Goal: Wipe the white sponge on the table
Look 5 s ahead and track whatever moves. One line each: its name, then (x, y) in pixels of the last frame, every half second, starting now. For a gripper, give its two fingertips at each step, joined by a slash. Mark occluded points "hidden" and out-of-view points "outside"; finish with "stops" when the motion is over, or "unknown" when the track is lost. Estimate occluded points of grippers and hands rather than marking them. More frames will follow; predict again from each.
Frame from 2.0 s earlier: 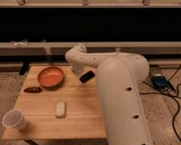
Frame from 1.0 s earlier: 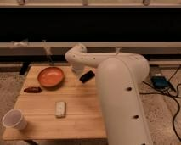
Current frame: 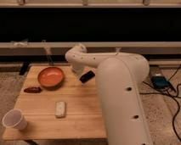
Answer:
robot's right gripper: (76, 80)/(79, 75) (76, 80)/(79, 75) (73, 85)/(77, 79) (65, 95)/(69, 89) (59, 103)/(64, 96) (54, 112)/(58, 105) (55, 113)/(58, 108) (52, 117)/(61, 102) (52, 116)/(62, 102) (53, 115)/(63, 101) (54, 115)/(64, 102)

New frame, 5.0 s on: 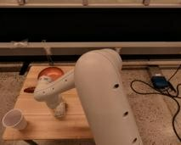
white sponge: (60, 110) (61, 110) (63, 111) (66, 107) (68, 104) (70, 101) (68, 100) (63, 102) (59, 104) (66, 106) (74, 104)
robot's right gripper: (54, 115)/(64, 102) (57, 113)/(64, 105) (61, 108)/(62, 106) (62, 106)/(62, 105) (67, 101)/(68, 101) (68, 99)/(69, 98) (66, 98)/(66, 97) (60, 100)/(60, 99) (56, 103)/(56, 102) (61, 104)/(62, 103) (70, 102)/(71, 101)

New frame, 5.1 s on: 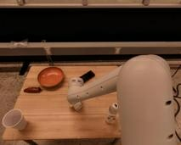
white sponge: (76, 104) (78, 101) (77, 98) (72, 96) (69, 96) (68, 97) (66, 101) (66, 107) (72, 106) (74, 100) (74, 99)
robot's right gripper: (72, 101)/(72, 100) (74, 98)/(75, 97) (73, 96)/(74, 95) (68, 95)/(68, 94) (64, 96)/(65, 95) (63, 98)/(64, 97) (60, 101)/(60, 100) (60, 108)/(60, 107) (66, 107)/(68, 102) (67, 104)/(72, 92) (68, 103)/(73, 91)

